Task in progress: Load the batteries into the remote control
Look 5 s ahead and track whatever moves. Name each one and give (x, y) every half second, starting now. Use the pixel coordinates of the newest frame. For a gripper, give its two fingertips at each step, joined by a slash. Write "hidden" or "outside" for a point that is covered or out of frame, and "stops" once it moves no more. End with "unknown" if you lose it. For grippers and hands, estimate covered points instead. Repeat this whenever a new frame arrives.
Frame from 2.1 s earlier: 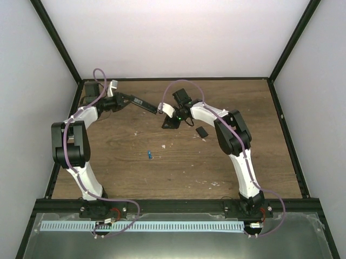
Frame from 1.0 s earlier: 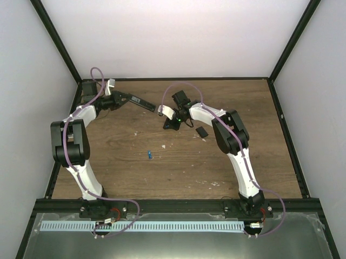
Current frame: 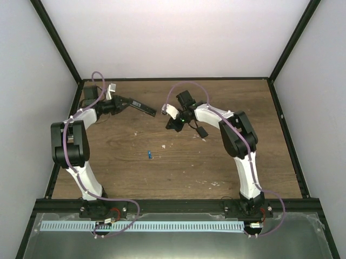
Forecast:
black remote control: (143, 107) (155, 113) (157, 112) (158, 111) (159, 113) (159, 112) stops
robot's left gripper: (132, 102)/(132, 101) (143, 108)/(144, 107) (146, 107)/(146, 106) (146, 107)/(147, 106) (147, 108)/(148, 107) (147, 107)/(147, 106) stops
robot's right gripper: (167, 126)/(167, 126) (167, 112)/(167, 112) (164, 114)/(164, 113) (163, 110)/(163, 109) (163, 111)/(163, 111) (165, 113)/(165, 112) (164, 112)/(164, 111) (164, 109)/(165, 109) (164, 109)/(165, 108) (165, 111)/(165, 110) (165, 114)/(166, 112)

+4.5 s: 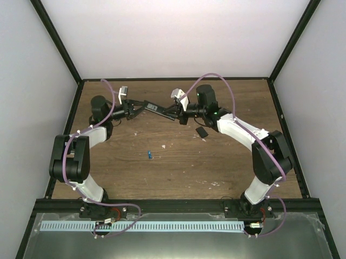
robot's right gripper: (165, 111)/(165, 110) (165, 114)/(166, 112) (165, 116)/(167, 109) (164, 111)/(167, 102) (161, 102)/(166, 98) (167, 105)/(174, 105) (165, 108)/(172, 110) (165, 109)/(171, 112) stops

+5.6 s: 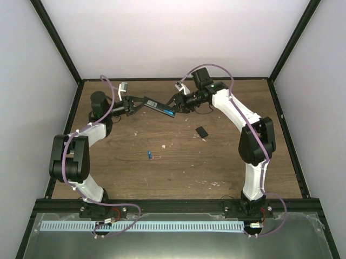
black remote control: (159, 107) (159, 106) (158, 106) (158, 106) (156, 103) (152, 101) (152, 101) (151, 100) (151, 100) (151, 100) (146, 100)
blue battery: (169, 112) (168, 111) (168, 111) (167, 111) (165, 108) (161, 105) (161, 105) (160, 105) (160, 104) (159, 104) (155, 103)
robot's left gripper: (147, 101)/(147, 101) (147, 101)/(147, 100) (147, 101)/(147, 100) (146, 100)/(146, 99) (145, 98)/(145, 98) (140, 95)/(140, 95) (140, 96)/(140, 95) (140, 95)/(140, 95) (139, 95)/(139, 95) (139, 95)/(139, 94) (132, 96)/(132, 95)
robot's right gripper: (165, 108)/(170, 111) (164, 107)/(170, 110) (163, 108)/(169, 110) (164, 108)/(169, 110) (165, 109)/(169, 109) (166, 112)/(170, 113) (163, 107)/(168, 108) (164, 106)/(168, 107) (165, 106)/(167, 107) (165, 106)/(168, 107) (167, 119)/(172, 117)

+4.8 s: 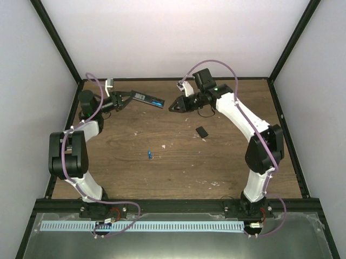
black remote control: (148, 99) (143, 100) (142, 105) (141, 107) (141, 107) (141, 107) (146, 111) (154, 118) (158, 122) (160, 123) (161, 125)
blue battery: (157, 103) (151, 104) (151, 109) (151, 111) (150, 112) (151, 112) (155, 116) (161, 124) (165, 129) (166, 130) (168, 132)
blue battery: (150, 155) (150, 155) (150, 155) hidden hidden hidden hidden (170, 118) (169, 123) (169, 128) (170, 130)
robot's left gripper: (135, 95)/(135, 94) (130, 97)/(130, 96) (129, 100)/(130, 99) (129, 103)/(130, 102) (129, 103)/(129, 102) (129, 103)/(129, 102) (132, 104)/(132, 103) (146, 113)/(147, 113) (148, 114)/(148, 114) (149, 116)/(149, 115) (151, 117)/(152, 116)
robot's right gripper: (170, 109)/(174, 109) (157, 140)/(162, 136) (151, 151)/(155, 147) (148, 159)/(153, 155) (148, 158)/(152, 154) (150, 156)/(151, 156) (171, 134)/(171, 134) (173, 117)/(174, 117) (173, 125)/(173, 125) (175, 132)/(175, 131) (174, 132)/(175, 131)

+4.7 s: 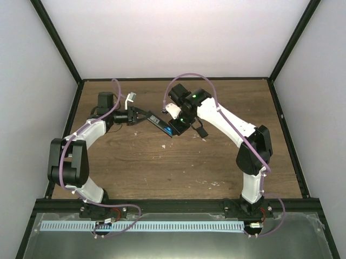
black remote control: (161, 124) (162, 126) (162, 125) (163, 125) (163, 114) (163, 108) (162, 105) stops
blue battery: (168, 131) (169, 133) (169, 132) (170, 131) (172, 120) (172, 112) (171, 108) stops
blue battery: (170, 129) (170, 130) (171, 131) (172, 130) (174, 118) (174, 110) (172, 106) stops
robot's left gripper: (151, 116)/(151, 116) (152, 118)/(152, 117) (152, 117)/(152, 117) (152, 117)/(152, 116) (151, 109)/(150, 108) (149, 104)/(148, 103) (148, 102)/(147, 101) stops
robot's right gripper: (174, 132)/(175, 131) (174, 132)/(175, 131) (172, 131)/(175, 128) (168, 121)/(174, 115) (187, 105)/(195, 105) (189, 106)/(196, 108) (187, 105)/(193, 107) (183, 106)/(188, 107) (181, 105)/(187, 106) stops

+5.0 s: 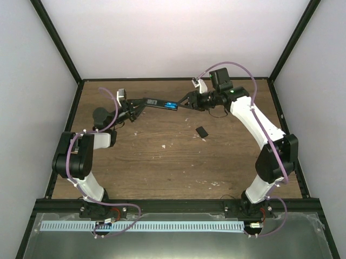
robot's right gripper: (179, 104)/(185, 105) (179, 102)/(183, 105) (178, 104)/(181, 108) (178, 104)/(181, 108) (179, 106)/(182, 109) (178, 102)/(182, 105) (176, 99)/(179, 103) (174, 100)/(177, 103) (172, 101)/(174, 104) (171, 102)/(173, 104) (170, 102)/(171, 103)

